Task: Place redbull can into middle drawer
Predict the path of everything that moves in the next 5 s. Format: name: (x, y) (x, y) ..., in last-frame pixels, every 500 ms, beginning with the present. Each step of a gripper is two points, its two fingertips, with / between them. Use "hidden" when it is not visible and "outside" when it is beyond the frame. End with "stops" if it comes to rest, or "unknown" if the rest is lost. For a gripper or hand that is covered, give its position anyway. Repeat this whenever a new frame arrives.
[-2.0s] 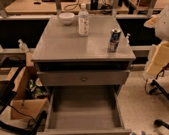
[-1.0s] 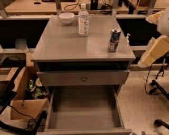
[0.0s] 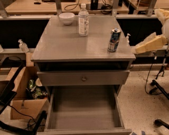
blue and silver Red Bull can: (114, 40) (114, 40) (114, 40) (114, 40) (114, 40) (114, 40) (114, 40) (114, 40) (113, 40) (112, 40) (109, 41)
robot gripper with yellow fingers: (133, 50)/(156, 11) (129, 50)/(153, 12) (122, 49)/(146, 17) (117, 43)/(140, 20) (114, 40)/(137, 23) (111, 42)/(133, 27) (107, 44)/(128, 30) (104, 41)/(119, 32) (106, 38)/(116, 33) (105, 38)/(114, 33) (102, 39)/(111, 33)

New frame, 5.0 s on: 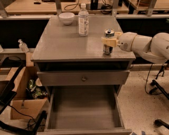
blue and silver Red Bull can: (109, 41) (109, 53) (109, 65) (108, 75) (105, 81) (102, 87) (98, 92) (93, 94) (83, 98) (79, 102) (76, 105)
robot gripper with yellow fingers: (102, 39)/(111, 33) (102, 52)/(111, 45) (102, 64)/(111, 57) (101, 75)/(110, 66) (98, 81)/(107, 73) (95, 87)/(104, 79) (92, 92)/(100, 85) (87, 94)/(95, 87) (79, 99)/(85, 91) (74, 103)/(79, 95) (71, 106)/(76, 98)

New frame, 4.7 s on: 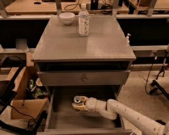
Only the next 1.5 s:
blue and silver Red Bull can: (77, 103) (75, 105) (74, 106) (73, 106)
robot gripper with yellow fingers: (73, 105)/(78, 97) (70, 107)/(75, 99) (69, 108)/(73, 100) (69, 108)/(73, 100)

